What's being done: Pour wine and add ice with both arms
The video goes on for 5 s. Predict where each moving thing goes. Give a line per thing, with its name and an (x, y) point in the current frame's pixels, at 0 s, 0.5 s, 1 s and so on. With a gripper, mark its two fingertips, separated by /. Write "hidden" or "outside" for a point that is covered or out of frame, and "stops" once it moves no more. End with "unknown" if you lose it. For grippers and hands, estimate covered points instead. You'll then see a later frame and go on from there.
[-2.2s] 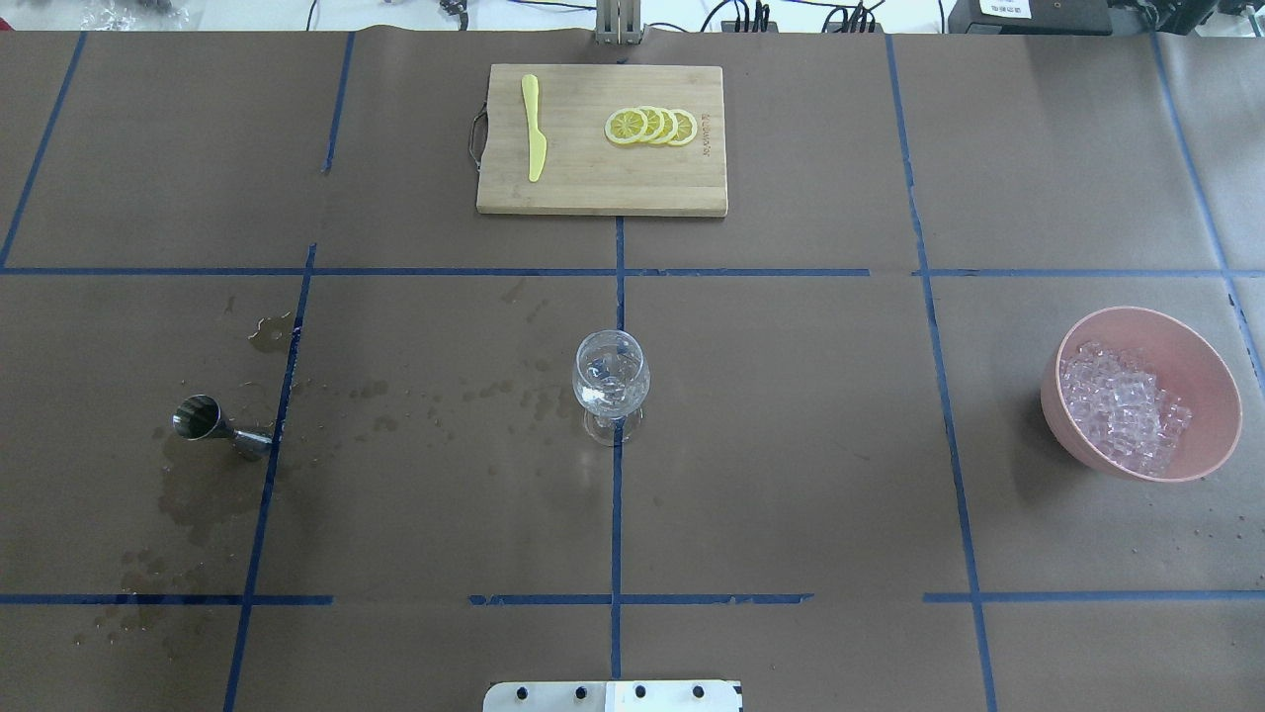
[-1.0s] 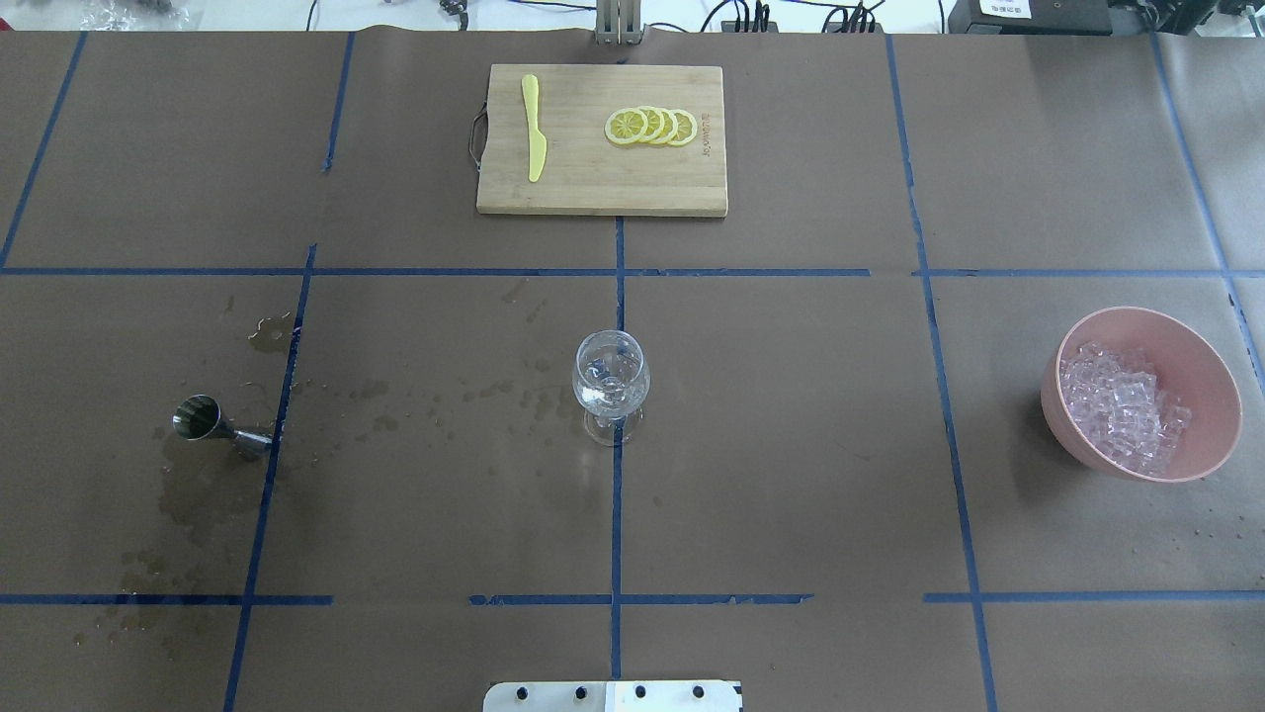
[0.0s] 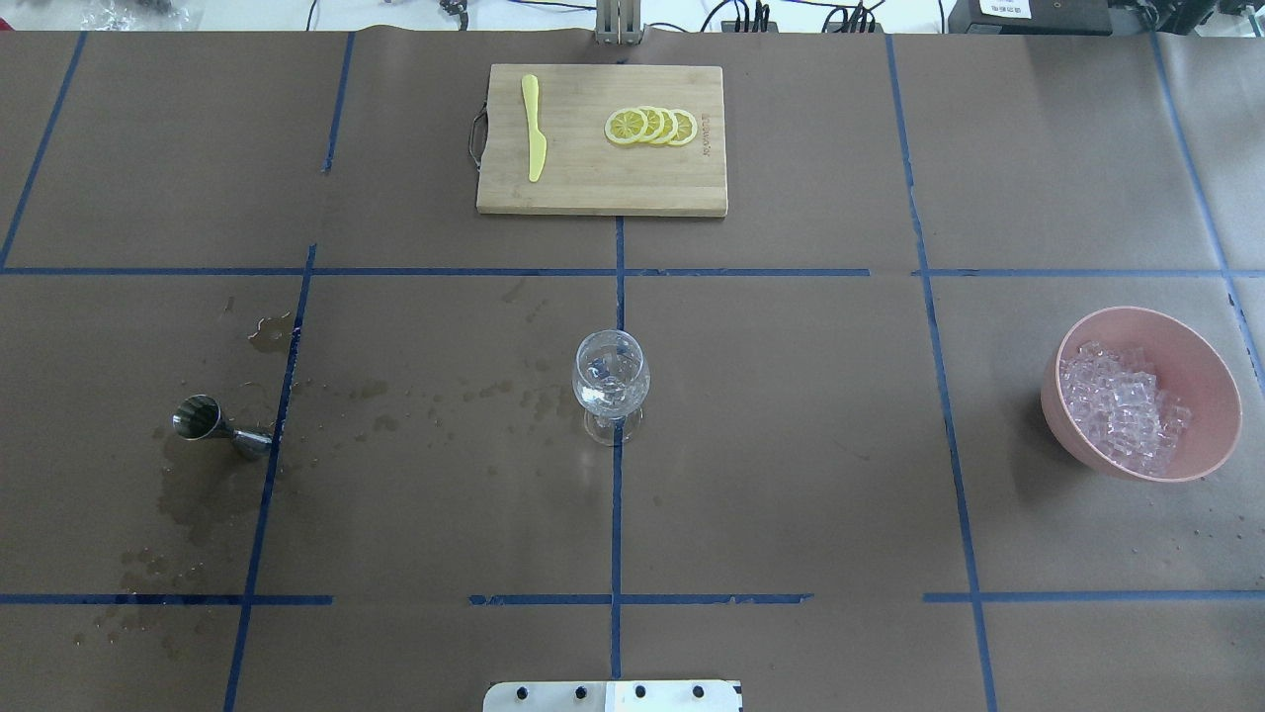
robot's left gripper: outside outside outside/(62, 261) (55, 301)/(133, 321) (92, 359)/(174, 379) (124, 396)/(206, 417) (156, 413)/(235, 433) (178, 426)/(252, 443) (192, 429)/(259, 445) stops

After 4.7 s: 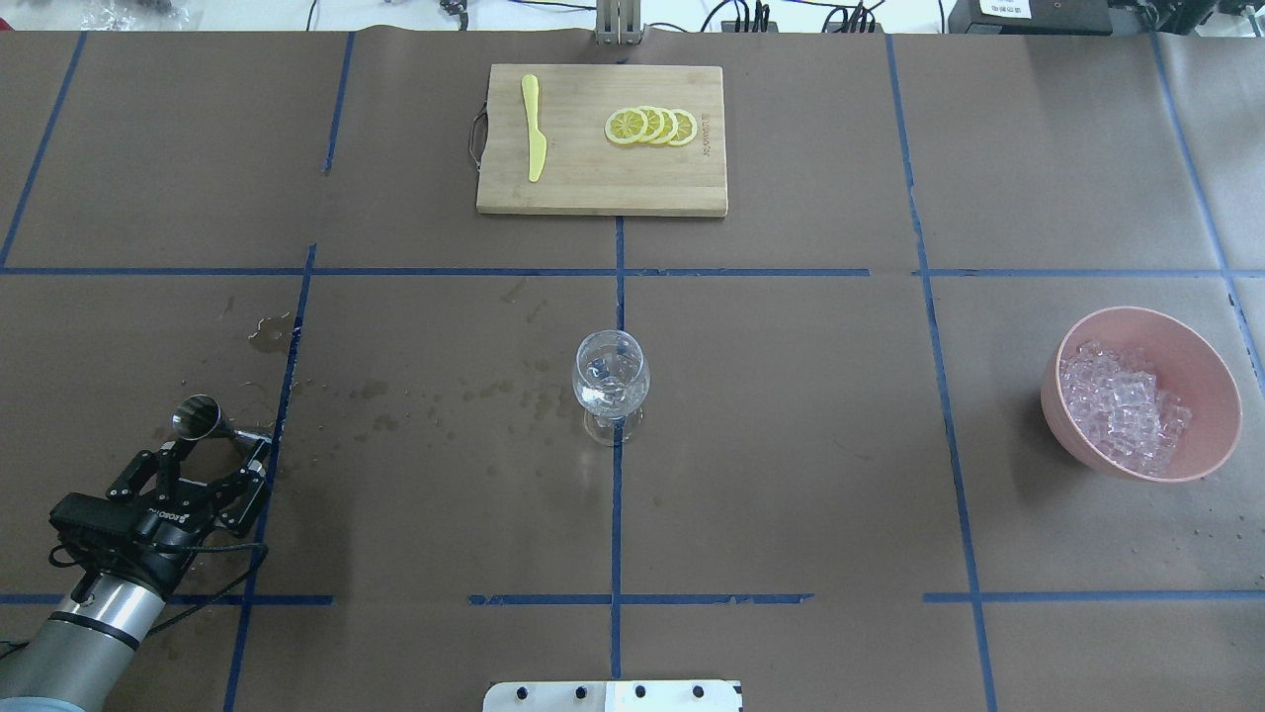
steel jigger: (221, 427) (221, 427) (221, 427) (221, 427) (221, 427) (221, 427) (216, 421) (212, 415) (233, 407) (300, 386) (341, 372)
robot's left gripper: (198, 430)/(261, 445) (194, 421)/(257, 435) (193, 411)/(253, 424) (207, 413)/(257, 424) (214, 414)/(257, 424) (211, 411)/(255, 421) (226, 412)/(244, 416) (226, 409)/(243, 413) (247, 398)/(264, 404) (332, 372)/(350, 380) (344, 356)/(364, 364)

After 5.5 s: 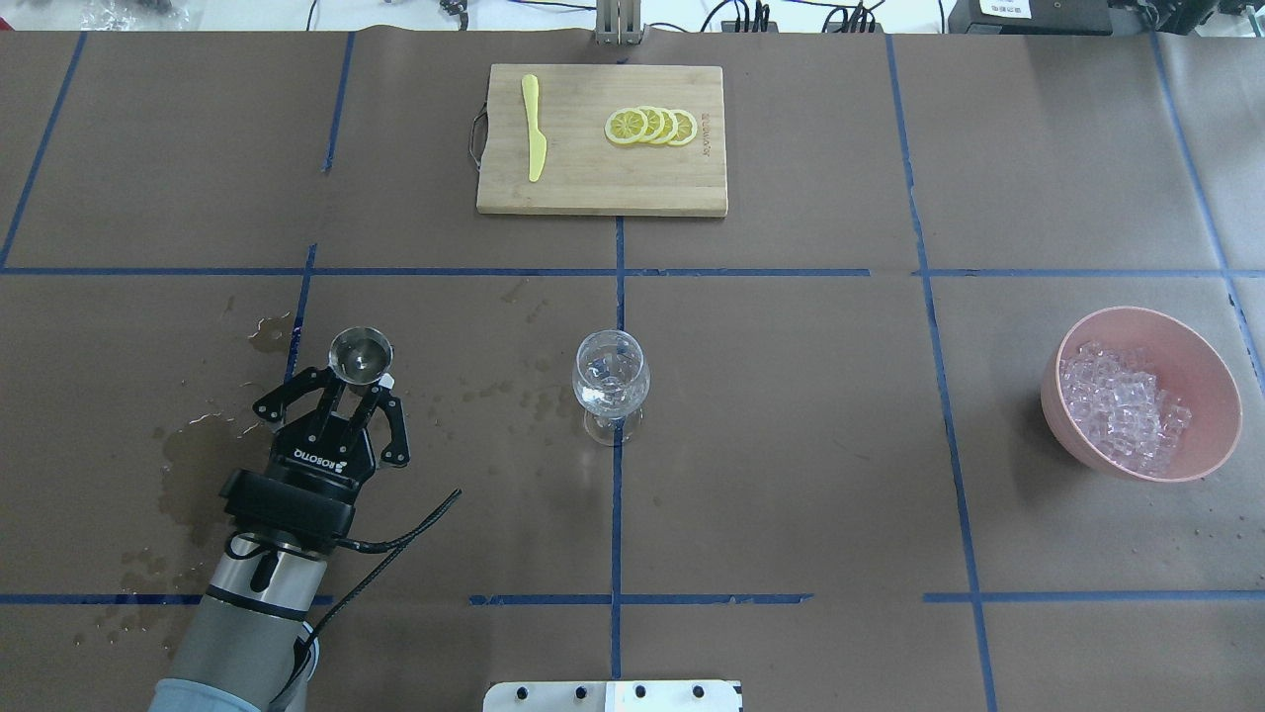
steel jigger: (364, 362) (417, 355) (468, 351) (518, 351) (542, 343) (530, 311) (522, 289) (530, 300) (545, 326) (546, 339) (539, 338)
robot's left gripper: (378, 338)/(399, 346) (413, 333)/(433, 342) (461, 334)/(480, 344) (507, 333)/(523, 344) (519, 325)/(535, 336) (507, 296)/(523, 307) (495, 268)/(512, 279) (505, 281)/(521, 293) (523, 311)/(537, 323) (532, 317)/(543, 330) (534, 313)/(542, 326)

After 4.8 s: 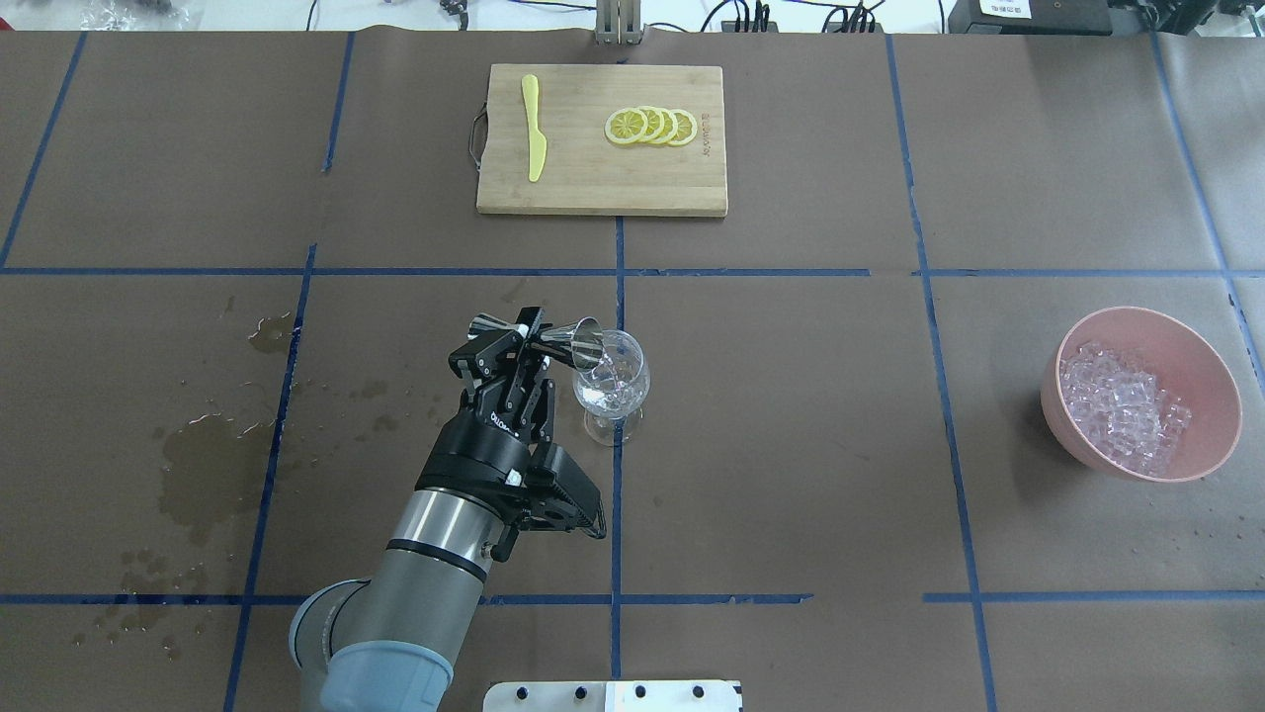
steel jigger: (542, 340) (534, 335) (526, 328) (521, 322) (517, 314) (514, 309) (471, 317) (380, 336) (280, 357) (180, 379) (155, 399)
robot's left gripper: (534, 314)/(543, 328) (530, 309)/(536, 322) (522, 301)/(525, 313) (526, 297)/(525, 309) (532, 288)/(532, 300) (511, 273)/(520, 287) (481, 284)/(494, 298) (370, 305)/(386, 318) (246, 324)/(265, 336) (163, 347)/(183, 360) (177, 380)/(194, 393)

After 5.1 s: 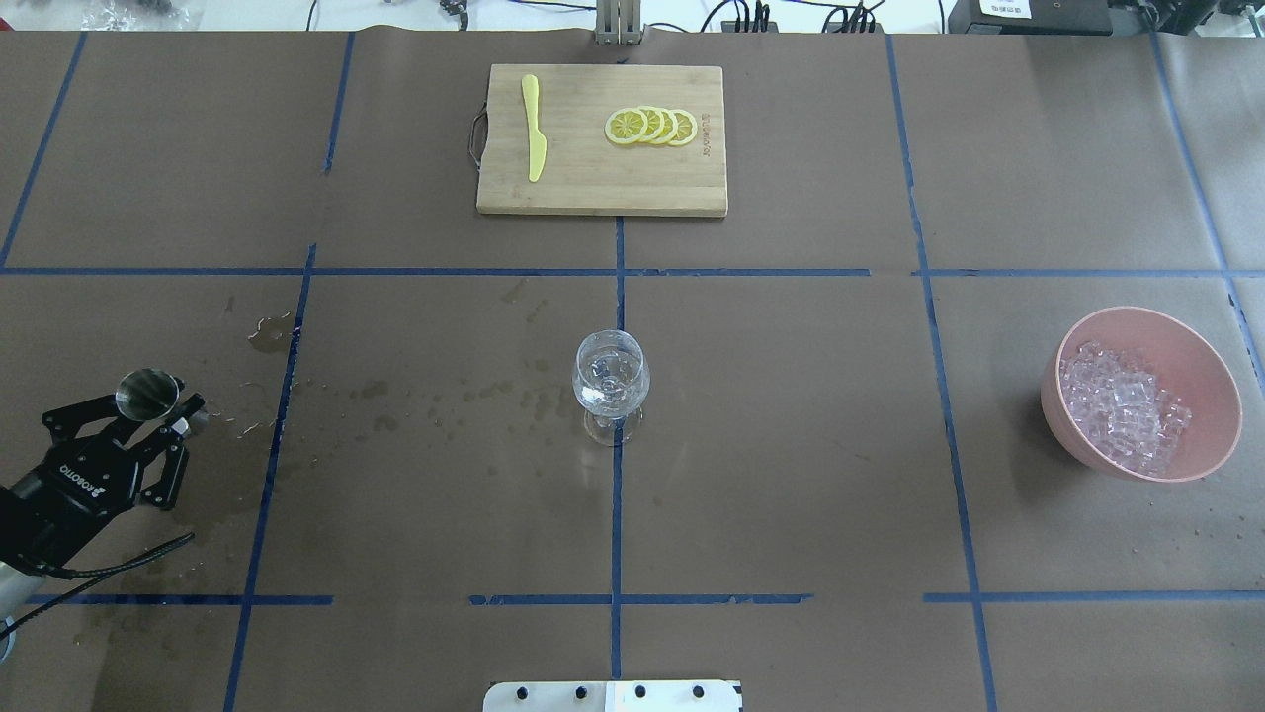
steel jigger: (156, 401) (172, 416) (182, 414) (192, 399) (204, 387) (222, 382) (223, 384) stops
robot's left gripper: (184, 387)/(200, 399) (199, 408)/(212, 418) (213, 410)/(225, 418) (214, 392)/(228, 399) (219, 374)/(235, 381) (239, 373)/(254, 379) (239, 375)/(254, 381) (241, 375)/(256, 382) stops

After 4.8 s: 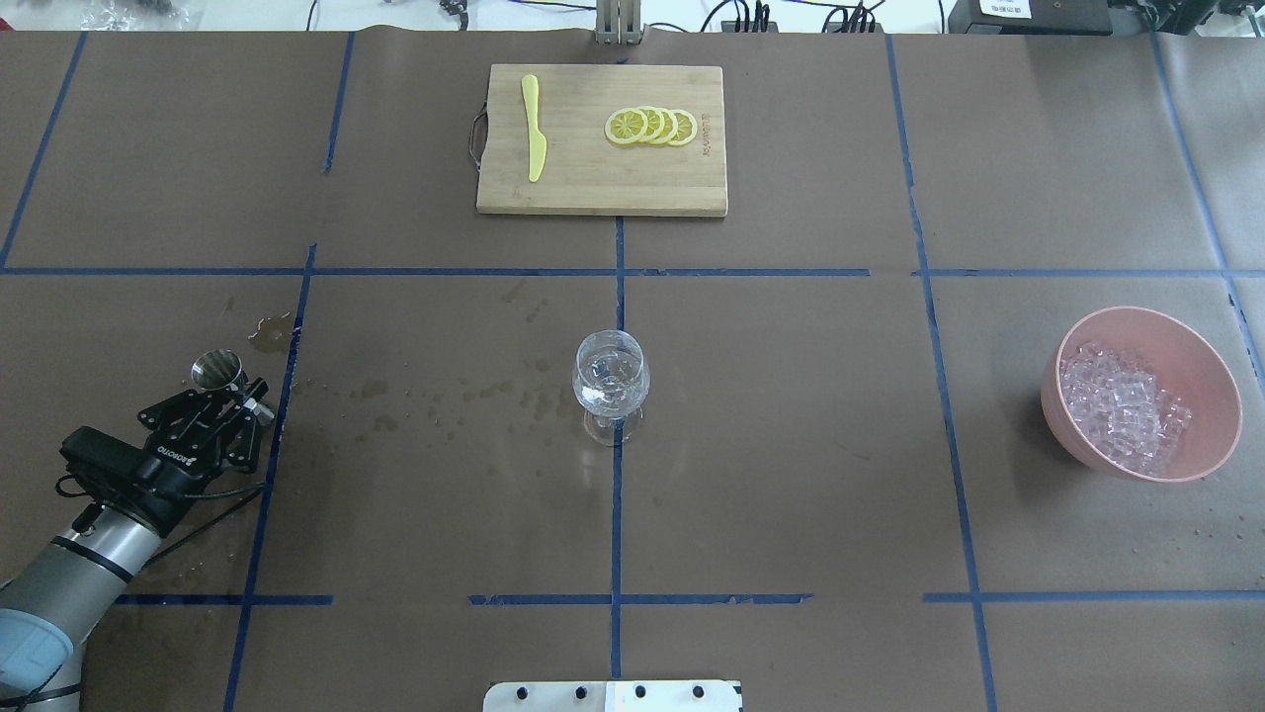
robot's left gripper: (243, 377)/(262, 385) (235, 376)/(265, 389) (211, 374)/(272, 400) (207, 368)/(274, 397) (204, 354)/(274, 384) (188, 328)/(261, 358) (183, 285)/(256, 320) (159, 193)/(234, 240) (52, 93)/(132, 152) outside outside

